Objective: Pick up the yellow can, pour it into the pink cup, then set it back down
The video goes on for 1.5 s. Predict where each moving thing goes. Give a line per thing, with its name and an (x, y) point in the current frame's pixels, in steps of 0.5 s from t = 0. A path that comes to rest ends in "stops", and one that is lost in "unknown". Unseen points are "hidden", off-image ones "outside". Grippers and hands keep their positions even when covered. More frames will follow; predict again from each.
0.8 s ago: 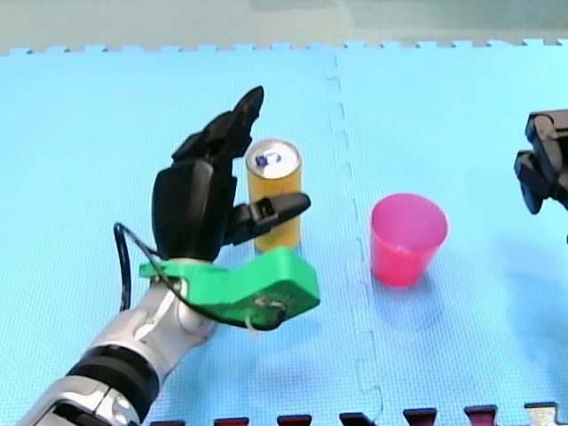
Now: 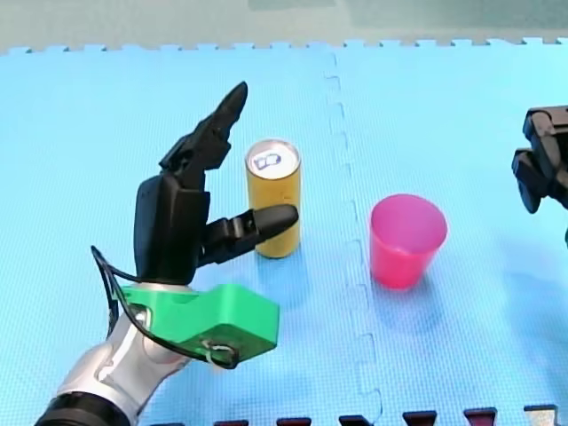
robot's left hand: (260, 154) (203, 114) (214, 104) (223, 112)

